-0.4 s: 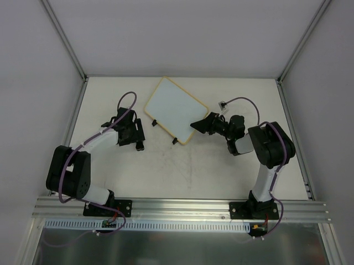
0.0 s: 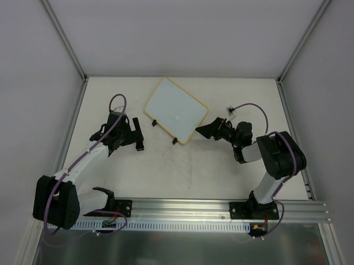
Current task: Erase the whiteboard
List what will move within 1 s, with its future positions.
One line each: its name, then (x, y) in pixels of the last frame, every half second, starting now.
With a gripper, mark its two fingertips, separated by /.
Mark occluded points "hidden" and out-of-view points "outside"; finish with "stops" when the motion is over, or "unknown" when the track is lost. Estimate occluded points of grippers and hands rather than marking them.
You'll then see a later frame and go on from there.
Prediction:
left gripper: (142, 139)/(136, 142) (136, 144)/(134, 150) (136, 147)/(134, 155)
right gripper: (195, 129)/(200, 128) (207, 140)/(215, 136) (215, 142)/(226, 138)

